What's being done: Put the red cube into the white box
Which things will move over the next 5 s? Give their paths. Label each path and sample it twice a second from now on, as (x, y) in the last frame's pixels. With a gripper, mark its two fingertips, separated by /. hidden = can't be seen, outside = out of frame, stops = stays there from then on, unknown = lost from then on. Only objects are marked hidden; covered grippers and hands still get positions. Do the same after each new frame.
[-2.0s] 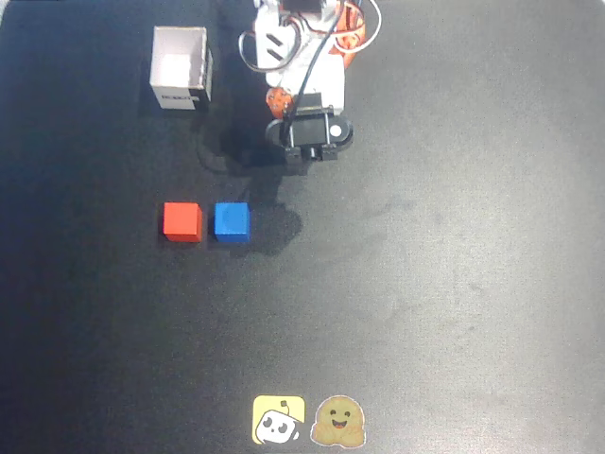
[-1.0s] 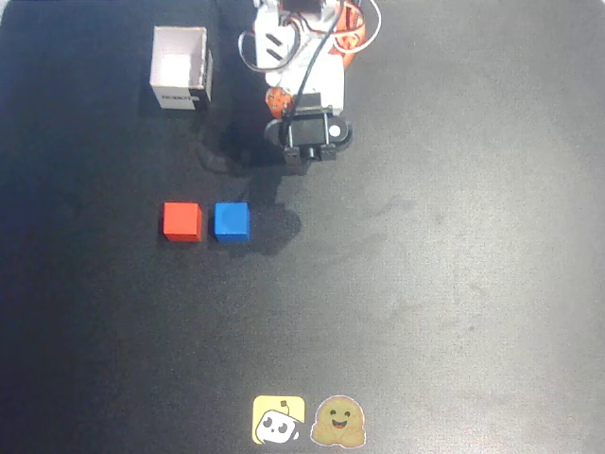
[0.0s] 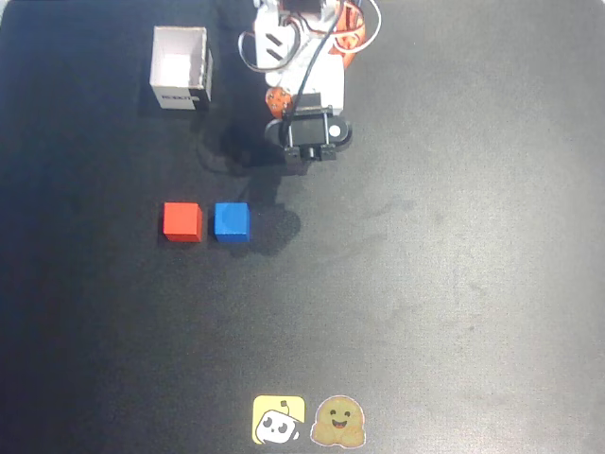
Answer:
gripper: (309, 158)/(309, 158) (309, 158)/(309, 158) (307, 168)/(307, 168) (292, 177)/(292, 177) (248, 196)/(240, 195) (210, 210)/(198, 208) (185, 215)/(167, 211) (186, 224)/(158, 218) (192, 234)/(162, 229) (195, 240)/(160, 235) (198, 244)/(164, 240)

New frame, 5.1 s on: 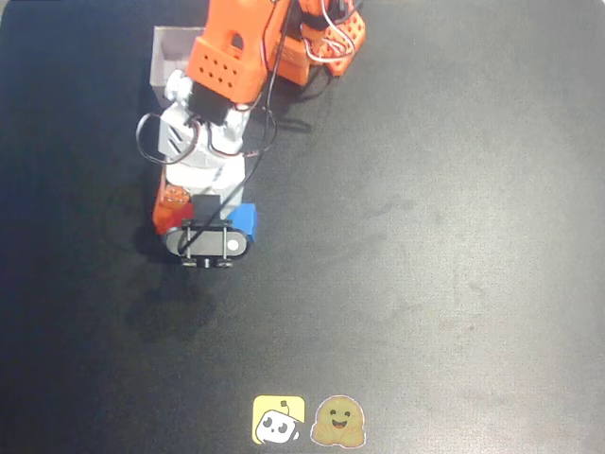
red cube: (185, 221) (183, 215) (171, 182) (158, 144) hidden hidden hidden hidden (177, 69) stops
gripper: (199, 244)/(171, 241) (193, 240)/(174, 237) (183, 212)/(163, 208) (165, 161)/(145, 154) (168, 105)/(149, 95) (184, 79)/(165, 68) (175, 67)/(157, 54) (182, 72)/(165, 59) (180, 74)/(158, 56) (168, 66)/(168, 65) (175, 116)/(175, 115)

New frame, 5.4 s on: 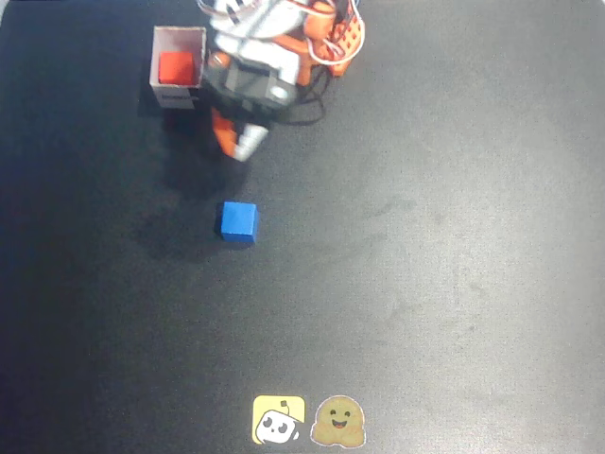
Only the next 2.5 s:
gripper: (234, 162)/(234, 162) (307, 180)/(307, 180) (320, 168)/(319, 168) (319, 159)/(318, 159) stops

